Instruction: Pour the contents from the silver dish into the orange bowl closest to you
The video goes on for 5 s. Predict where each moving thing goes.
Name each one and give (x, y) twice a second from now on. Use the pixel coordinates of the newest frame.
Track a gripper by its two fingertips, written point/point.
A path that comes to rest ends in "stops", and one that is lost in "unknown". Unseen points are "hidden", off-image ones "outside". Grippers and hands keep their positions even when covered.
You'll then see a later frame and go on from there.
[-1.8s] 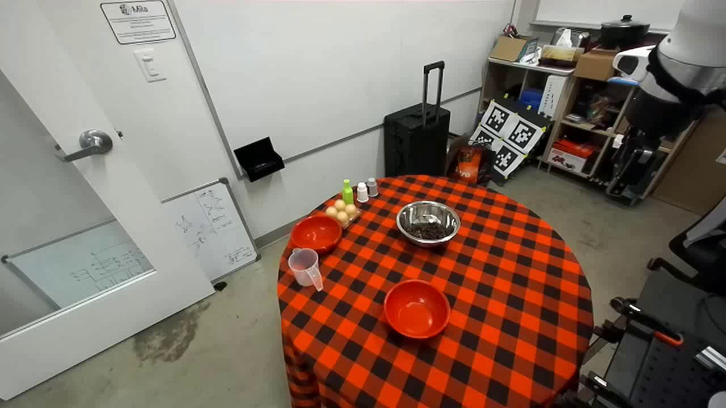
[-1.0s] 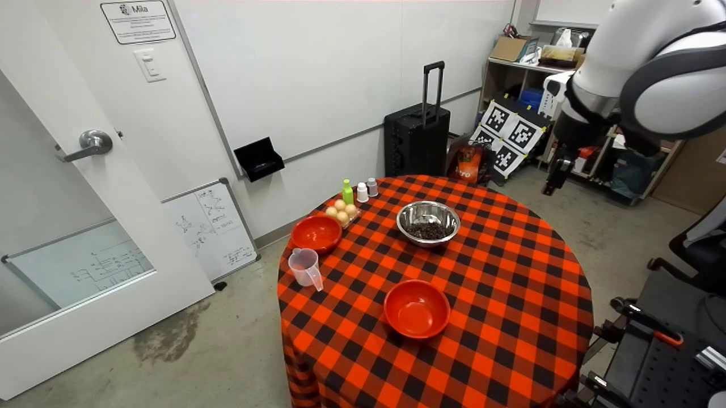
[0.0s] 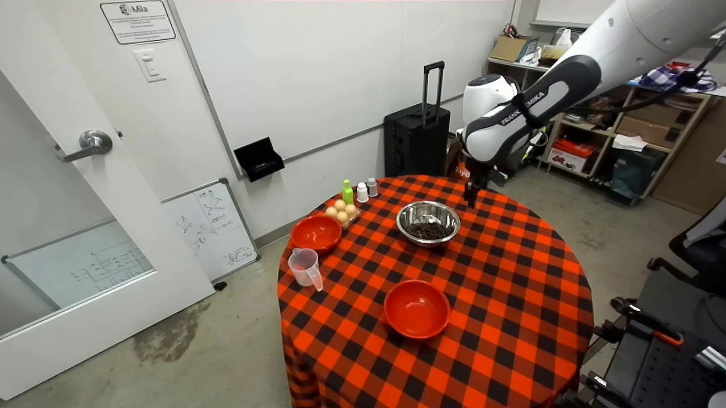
silver metal bowl: (428, 223) (428, 223) (428, 223) (431, 222) (431, 219) (425, 212) (423, 210) (423, 202) (423, 195) (423, 206) (423, 217)
pile of dark beans: (428, 231) (428, 231) (428, 231) (430, 229) (430, 226) (425, 219) (423, 215) (422, 209) (422, 203) (422, 213) (422, 224)
gripper: (484, 188)/(474, 207) (472, 190)/(457, 204) (461, 199)/(443, 210) (456, 209)/(441, 219) (448, 211)/(442, 215) (444, 206)/(443, 207) (443, 201)/(441, 202) (440, 195)/(439, 196) (436, 185)/(435, 185) (424, 194)/(423, 195) (421, 199)/(421, 200)

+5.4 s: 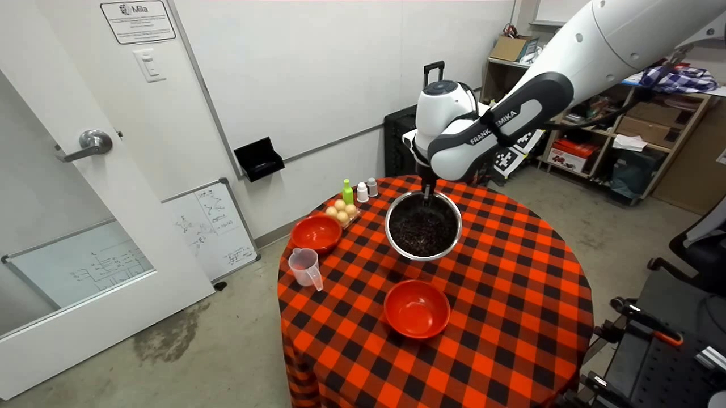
silver metal bowl: (423, 226) (422, 231) (421, 234) (423, 235) (427, 240) (427, 242) (429, 244) (428, 247) stops
pile of dark beans: (422, 232) (421, 239) (420, 242) (423, 244) (427, 250) (427, 254) (429, 263) (418, 305) (416, 315) stops

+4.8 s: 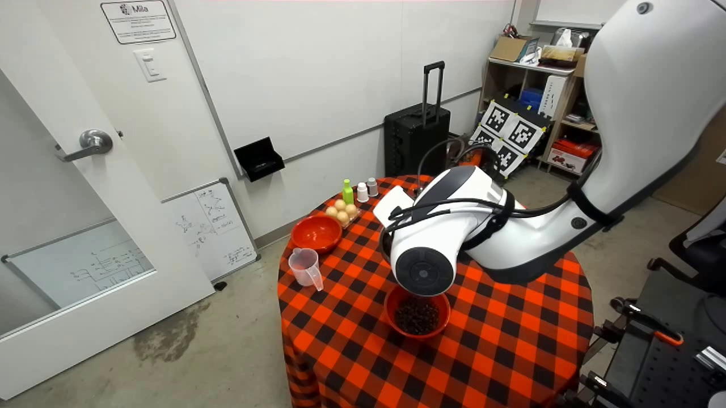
silver metal bowl: (423, 245) (422, 244) (423, 244) (426, 247) (429, 245) (429, 244) (430, 245) (432, 247) (429, 238) (425, 228) (422, 218)
gripper: (417, 205)/(417, 208) (416, 199)/(416, 202) (416, 198)/(416, 200) (417, 201)/(417, 204) (418, 202)/(418, 205) (419, 203)/(419, 205) (419, 203)/(419, 206) (421, 209)/(421, 211) (417, 221)/(418, 224) (406, 218)/(407, 221) (415, 183)/(415, 185)

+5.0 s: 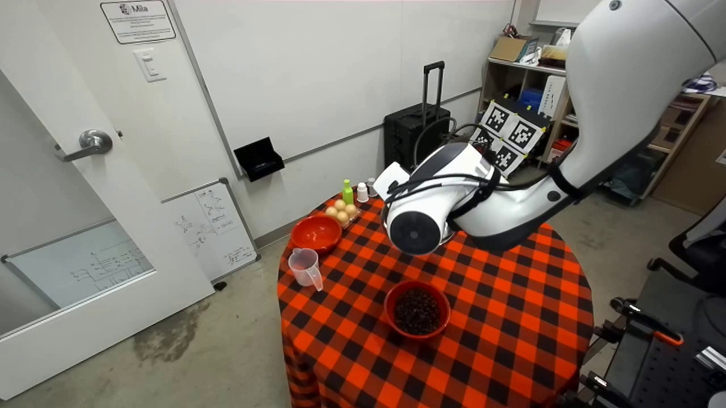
silver metal bowl: (422, 218) (440, 222) (436, 228) (427, 230) (415, 228) (411, 226) (415, 223) stops
gripper: (415, 183)/(415, 185) (442, 188)/(441, 190) (447, 204)/(447, 206) (443, 213)/(442, 214) (433, 218)/(432, 219) (429, 220)/(427, 220) (437, 221)/(426, 225) (455, 207)/(439, 223) (456, 184)/(443, 207) (469, 193)/(452, 215) (484, 207)/(470, 231)

